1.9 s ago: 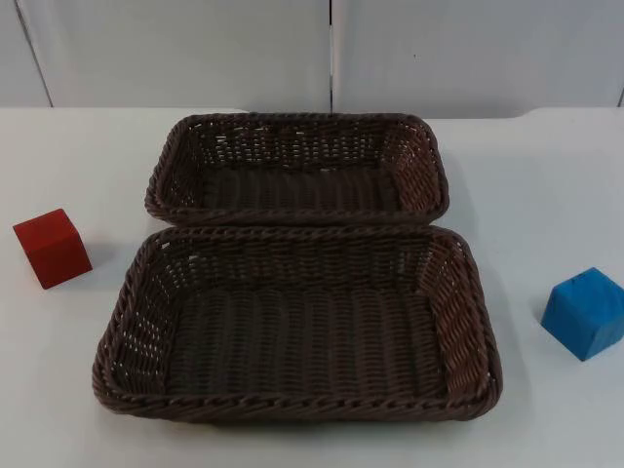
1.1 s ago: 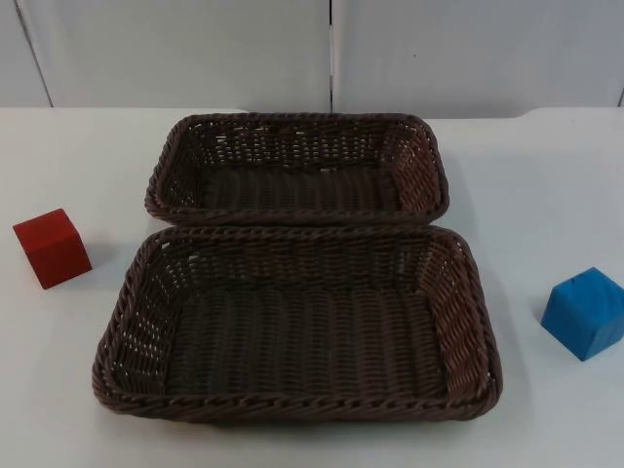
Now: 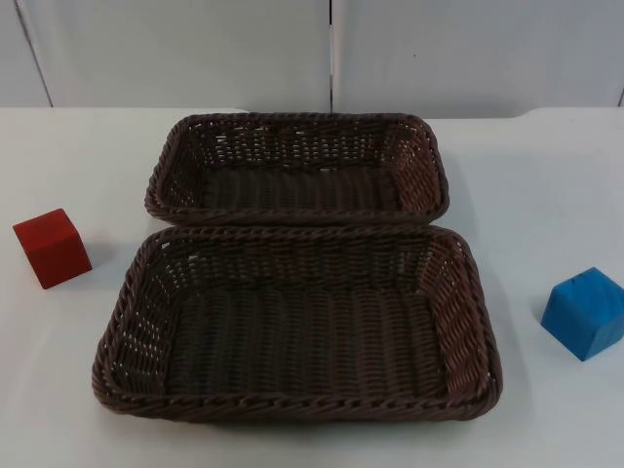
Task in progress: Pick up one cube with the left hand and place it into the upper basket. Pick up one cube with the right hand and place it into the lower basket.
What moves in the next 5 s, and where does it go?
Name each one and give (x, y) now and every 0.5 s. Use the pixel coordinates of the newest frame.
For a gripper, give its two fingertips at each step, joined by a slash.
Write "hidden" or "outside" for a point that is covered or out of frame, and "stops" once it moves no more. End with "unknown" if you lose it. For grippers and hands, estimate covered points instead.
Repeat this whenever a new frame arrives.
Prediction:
red cube: (53, 249) (53, 249) (53, 249) (53, 249) (53, 249) (53, 249) (53, 249) (53, 249) (53, 249) (47, 229) (33, 179)
robot's left gripper: outside outside outside outside/(12, 125) outside/(44, 139) outside/(61, 171) outside/(90, 185) (10, 236)/(97, 215) outside/(83, 228) (7, 243)/(80, 224) (20, 246)/(67, 234)

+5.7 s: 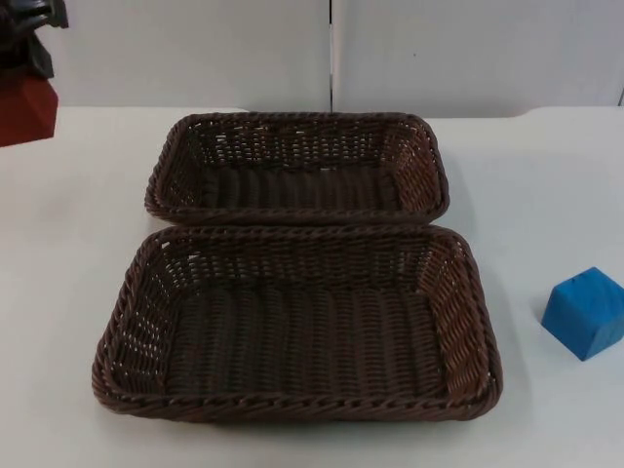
red cube: (14, 109) (62, 105) (103, 104) (142, 103) (182, 105) (225, 126) (257, 161) (263, 182) stops
robot's left gripper: outside/(36, 65) (41, 75)/(93, 68) (122, 71)/(172, 68) (152, 64)/(203, 64) (174, 67)/(221, 67) (212, 92)/(254, 92) (259, 142)/(297, 147) (260, 169)/(297, 173) (246, 146)/(316, 152) outside outside

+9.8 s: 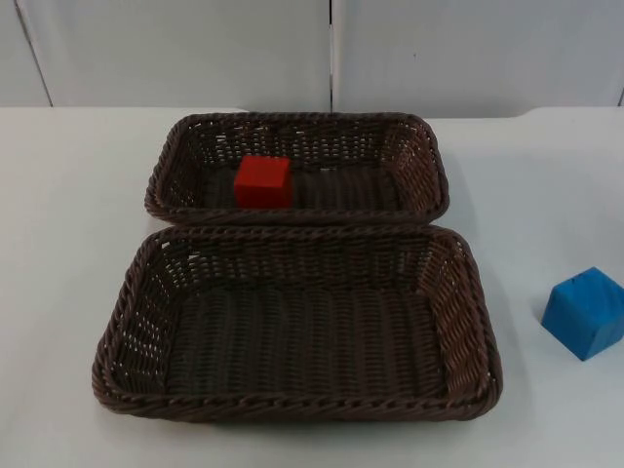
blue cube: (587, 313) (587, 313) (587, 313) (586, 314) (582, 317) (589, 316) (616, 213) (622, 176) (548, 181) (466, 196) (404, 212)
robot's right gripper: outside outside (573, 276)/outside (559, 286)/outside (534, 316)/(588, 299) (551, 319)/(592, 306) (588, 203)/outside (606, 158)/outside (528, 169)/(574, 150) (401, 198)/(445, 167) (376, 178)/(420, 148)

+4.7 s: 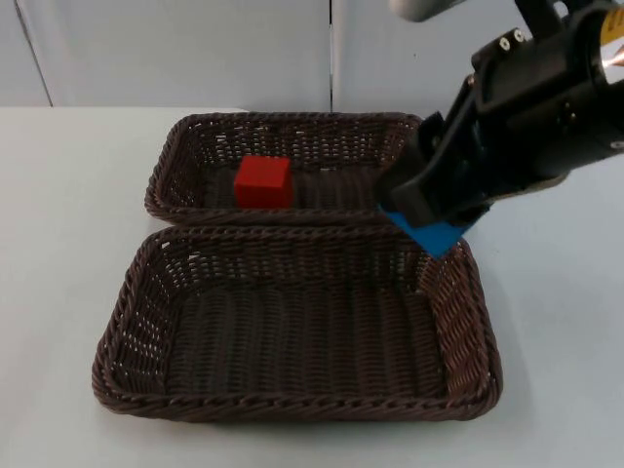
blue cube: (436, 204) (382, 218) (325, 270) (299, 306) (293, 325) stops
robot's right gripper: (395, 192)/(439, 161) (353, 203)/(396, 174) (262, 252)/(303, 222) (261, 326)/(297, 295) (255, 337)/(303, 294) (254, 292)/(313, 245) (281, 117)/(357, 76) (338, 32)/outside (442, 70)/(521, 26) outside outside

